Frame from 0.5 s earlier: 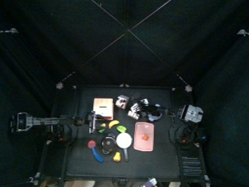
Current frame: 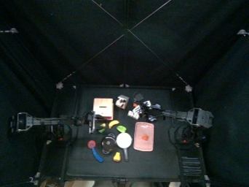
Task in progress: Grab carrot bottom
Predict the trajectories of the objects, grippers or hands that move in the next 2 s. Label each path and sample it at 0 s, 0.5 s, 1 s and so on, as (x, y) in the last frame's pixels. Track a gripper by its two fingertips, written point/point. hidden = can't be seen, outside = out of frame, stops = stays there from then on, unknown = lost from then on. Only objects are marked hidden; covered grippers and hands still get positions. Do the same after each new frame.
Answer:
robot's right gripper: (132, 109)/(138, 105) (136, 125)/(141, 119) (141, 137)/(144, 129) (143, 143)/(144, 135) (144, 144)/(145, 136)

